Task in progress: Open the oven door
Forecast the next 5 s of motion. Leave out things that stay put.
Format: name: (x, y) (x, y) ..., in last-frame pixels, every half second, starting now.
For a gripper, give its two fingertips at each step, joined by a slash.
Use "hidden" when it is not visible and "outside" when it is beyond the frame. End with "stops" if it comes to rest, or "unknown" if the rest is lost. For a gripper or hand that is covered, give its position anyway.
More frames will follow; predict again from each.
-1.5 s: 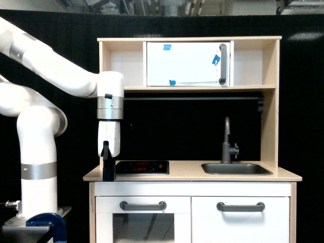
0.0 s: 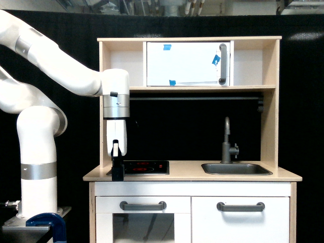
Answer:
gripper: (120, 173)/(117, 179) (133, 170)/(140, 176) (148, 164)/(164, 170) (164, 159)/(187, 165) (181, 155)/(207, 160) (194, 150)/(221, 156) (199, 148)/(226, 154) (198, 146)/(226, 151) (196, 141)/(224, 145) (195, 137)/(224, 139) (195, 132)/(224, 134)

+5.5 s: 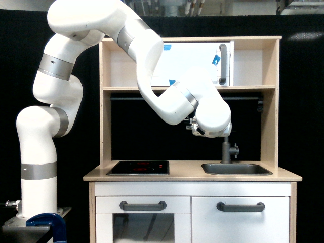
gripper: (196, 130)/(224, 131) (197, 128)/(225, 129) (201, 114)/(229, 115) (202, 94)/(229, 95) (202, 77)/(228, 78) (205, 67)/(230, 67) (208, 62)/(233, 63) (212, 62)/(236, 62) stops

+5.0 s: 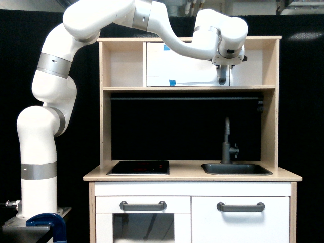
gripper: (214, 63)/(238, 63) (221, 66)/(229, 66) (224, 68)/(224, 68) (224, 68)/(224, 68) (223, 66)/(223, 66) (222, 64)/(222, 64) (222, 64)/(222, 64) (220, 63)/(220, 63) (221, 63)/(221, 63) (219, 61)/(219, 61) (217, 61)/(217, 61)

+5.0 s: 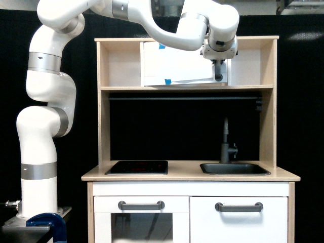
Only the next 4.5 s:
gripper: (217, 61)/(217, 61) (217, 62)/(217, 62) (216, 61)/(216, 61) (214, 60)/(214, 60) (213, 58)/(213, 58) (210, 56)/(210, 56) (211, 56)/(211, 56) (214, 57)/(214, 57) (216, 57)/(216, 57) (208, 56)/(225, 56)

